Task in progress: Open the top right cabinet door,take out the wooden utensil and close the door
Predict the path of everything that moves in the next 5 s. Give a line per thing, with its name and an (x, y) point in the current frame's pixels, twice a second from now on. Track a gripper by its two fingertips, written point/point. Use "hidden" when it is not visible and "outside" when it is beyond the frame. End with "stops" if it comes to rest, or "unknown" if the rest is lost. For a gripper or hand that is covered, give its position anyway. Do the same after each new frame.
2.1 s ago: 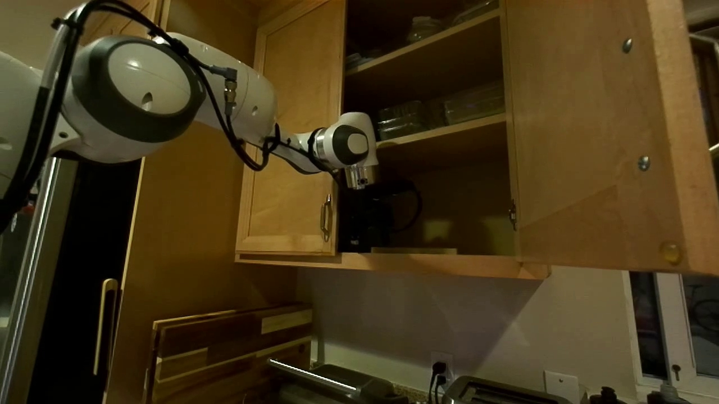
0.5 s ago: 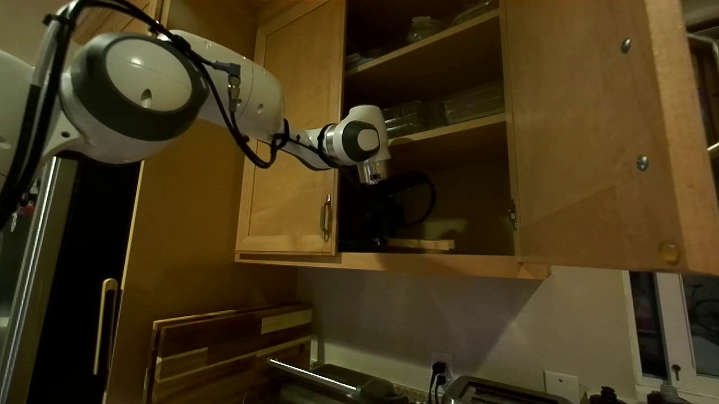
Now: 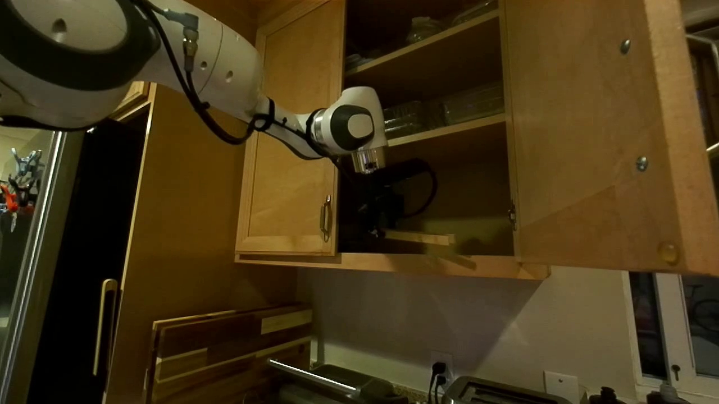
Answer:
wooden tongs: (415, 236) (396, 251) (355, 272) (333, 279) (329, 281) (321, 283) (277, 289) (214, 297) (184, 300) (176, 302) (163, 302)
gripper: (393, 238)/(384, 243) (374, 247)/(363, 251) (335, 263)/(323, 266) (307, 271)/(295, 274) (306, 270)/(293, 274) (302, 272)/(289, 275) (261, 277)/(248, 279) (197, 282)/(181, 283) (162, 280)/(145, 281) (162, 282)/(145, 283) (155, 282)/(138, 283)

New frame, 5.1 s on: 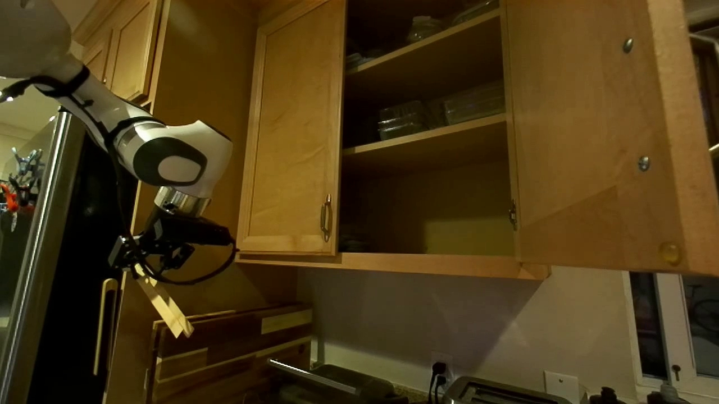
wooden tongs: (162, 302) (132, 301) (101, 296) (79, 296) (77, 297) (82, 293) (85, 285) (89, 283) (87, 281) stops
gripper: (151, 282)/(134, 282) (119, 277)/(101, 277) (92, 268)/(74, 266) (78, 266)/(60, 264) (76, 266)/(58, 264) (84, 261)/(66, 259) (87, 248)/(70, 246) (101, 246)/(84, 244) stops

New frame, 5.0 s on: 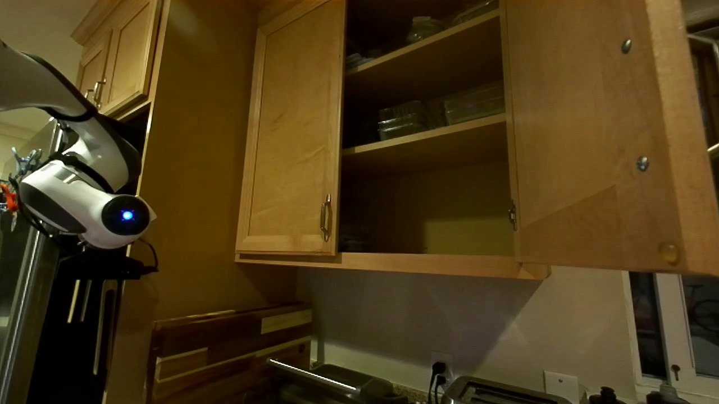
gripper: (97, 242)/(81, 241) (97, 242)/(80, 241) (90, 243)/(73, 242) (92, 243)/(75, 243) (93, 242)/(76, 243) (93, 242)/(76, 243) (93, 243)/(76, 243) (104, 243)/(65, 243) (116, 252)/(69, 252) (119, 276)/(70, 276) (148, 301)/(98, 307)

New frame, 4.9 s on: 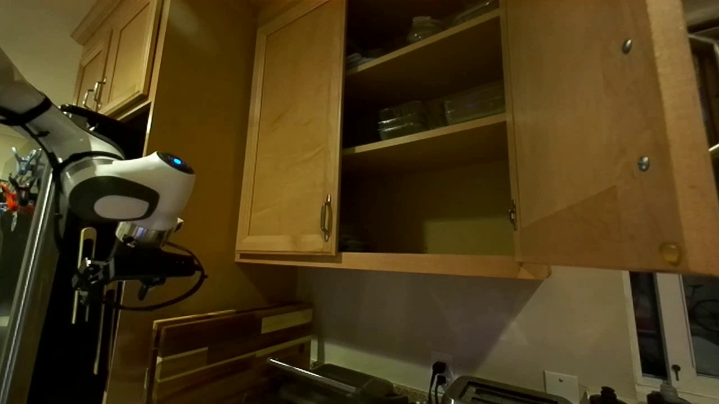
gripper: (137, 297)/(87, 301) (175, 297)/(127, 305) (173, 300)/(118, 300) (171, 295)/(119, 289) (175, 291)/(125, 286) (216, 287)/(174, 285) (242, 290)/(209, 286) (251, 301)/(228, 291) (251, 303)/(228, 292) (294, 296)/(272, 284) (341, 284)/(317, 277)

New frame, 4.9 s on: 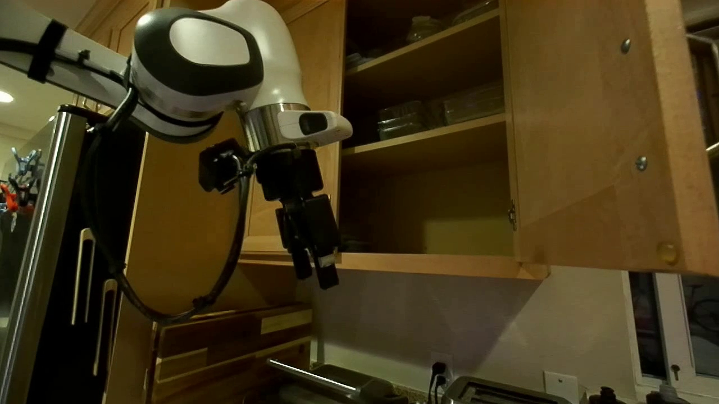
wooden cabinet door with metal handle: (607, 132) (607, 132) (607, 132) (607, 132) (607, 132) (607, 132) (607, 132) (592, 132) (537, 132) (452, 130) (419, 129)
gripper: (332, 286)/(307, 278) (343, 284)/(318, 276) (372, 287)/(342, 284) (490, 275)/(426, 284) (627, 275)/(506, 284) outside/(572, 262) outside/(584, 237) outside/(575, 239) (589, 173)/(480, 242) (416, 197)/(356, 249) (332, 205)/(283, 243)

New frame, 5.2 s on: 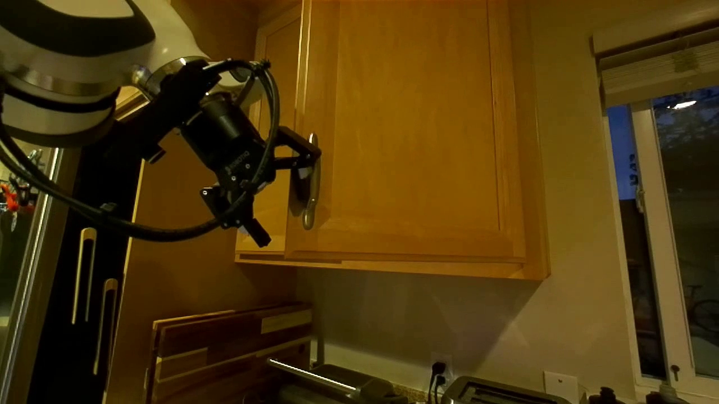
gripper: (318, 207)/(270, 241) (310, 217)/(258, 244) (312, 217)/(264, 239) (301, 230)/(277, 237) (301, 246)/(300, 247) (372, 231)/(371, 232) (395, 219)/(395, 219) (368, 212)/(368, 212) (320, 213)/(320, 213) (308, 219)/(307, 219) (331, 228)/(331, 228)

